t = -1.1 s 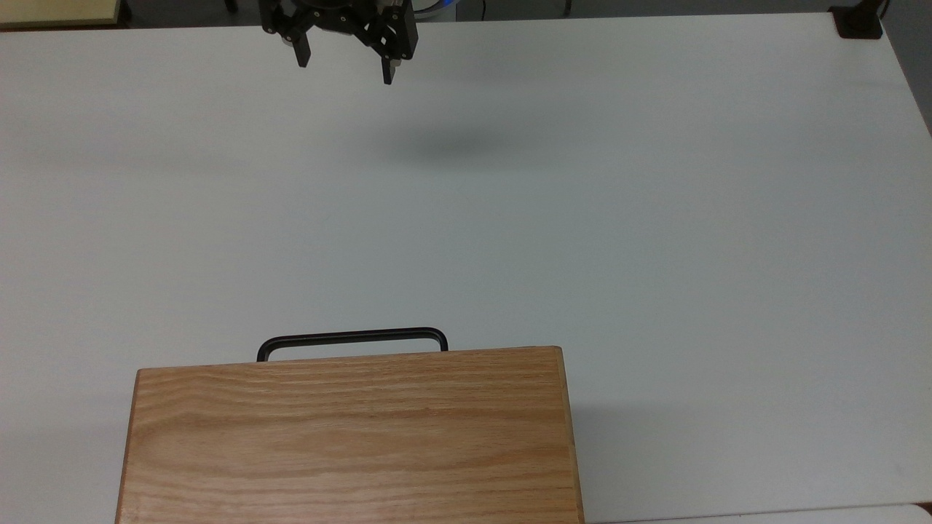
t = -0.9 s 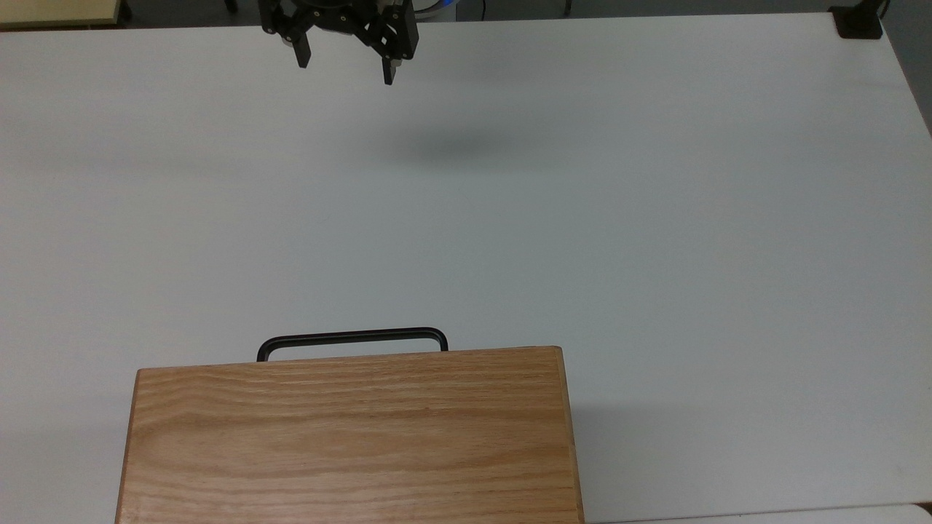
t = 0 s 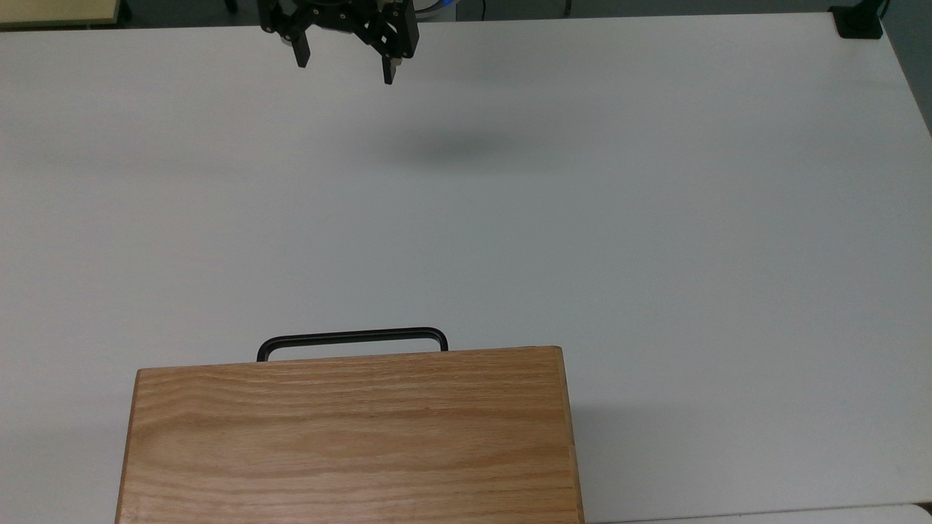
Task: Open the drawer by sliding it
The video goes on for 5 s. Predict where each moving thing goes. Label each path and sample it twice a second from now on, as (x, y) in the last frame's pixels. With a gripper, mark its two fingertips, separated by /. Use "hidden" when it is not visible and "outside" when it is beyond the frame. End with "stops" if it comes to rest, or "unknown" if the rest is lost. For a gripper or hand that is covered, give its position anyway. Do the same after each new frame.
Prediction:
wooden drawer with black handle: (357, 473) (357, 473) (357, 473) (357, 473) (357, 473) (357, 473) (357, 470) (355, 383) (357, 285) (359, 257) (360, 253)
gripper: (311, 68)/(388, 82) (323, 84)/(397, 98) (342, 170)/(384, 205) (313, 262)/(305, 297) (345, 324)/(343, 357) (355, 350)/(355, 358) (354, 348)/(354, 356) (353, 267)/(354, 274) (354, 171)/(356, 177) (351, 117)/(359, 132) (336, 55)/(382, 82)

